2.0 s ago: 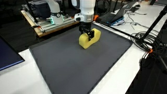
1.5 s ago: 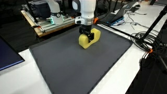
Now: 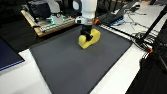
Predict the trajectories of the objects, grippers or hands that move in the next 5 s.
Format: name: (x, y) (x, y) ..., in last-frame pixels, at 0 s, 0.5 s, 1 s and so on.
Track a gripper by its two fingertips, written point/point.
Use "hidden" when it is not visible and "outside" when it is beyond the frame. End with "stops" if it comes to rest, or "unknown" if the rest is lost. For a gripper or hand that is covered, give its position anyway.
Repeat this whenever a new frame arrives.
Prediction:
gripper: (85, 41)/(86, 42) (85, 41)/(86, 42) (85, 41)/(86, 42) (85, 41)/(86, 42) (85, 41)/(86, 42) (84, 40)/(87, 43) (83, 38)/(89, 43) (84, 35)/(90, 40) (83, 30)/(90, 33) (77, 27)/(85, 28) (74, 27)/(83, 27)

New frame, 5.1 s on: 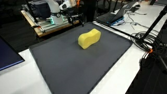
gripper: (74, 27)/(83, 27) (74, 29)/(82, 27) (74, 30)/(82, 29) (75, 33)/(83, 31) (78, 32)/(86, 32) (79, 30)/(87, 30) (84, 18)/(93, 19) (90, 15)/(99, 15) (92, 17)/(102, 18) (87, 21)/(98, 22) (82, 23)/(93, 24)

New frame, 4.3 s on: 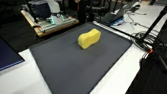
gripper: (89, 20)/(99, 21) (84, 22)/(94, 23) (78, 24)/(88, 25) (72, 27)/(80, 29) (70, 31)/(75, 32) (69, 33)/(74, 33) (70, 33)/(74, 32) (75, 33)/(80, 30) (80, 30)/(87, 26) (84, 27)/(91, 24) (84, 27)/(92, 24)

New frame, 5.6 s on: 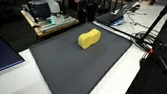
gripper: (87, 14)/(98, 11) (95, 9)/(108, 9) (98, 20)/(109, 24) (99, 26)/(108, 32) (99, 29)/(107, 37) (97, 31)/(105, 40) (91, 35)/(98, 44) (94, 33)/(101, 42) (99, 30)/(107, 37) (100, 25)/(108, 31) (96, 16)/(106, 21)

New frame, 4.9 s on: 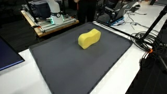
gripper: (98, 19)/(107, 23) (90, 12)/(100, 15) (80, 8)/(89, 10) (79, 9)/(88, 10) (82, 11)/(91, 12) (80, 16)/(89, 16) (77, 23)/(86, 22) (76, 26)/(86, 25) (78, 28)/(87, 25) (80, 37)/(89, 32) (80, 41)/(89, 36)

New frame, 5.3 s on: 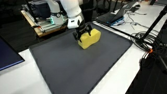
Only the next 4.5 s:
gripper: (81, 42)/(89, 36) (81, 43)/(89, 37) (82, 44)/(89, 38) (85, 44)/(89, 40) (86, 42)/(87, 41) (86, 42)/(87, 41) (86, 42)/(87, 41) (86, 42)/(87, 41) (85, 43)/(88, 40) (82, 45)/(89, 37)

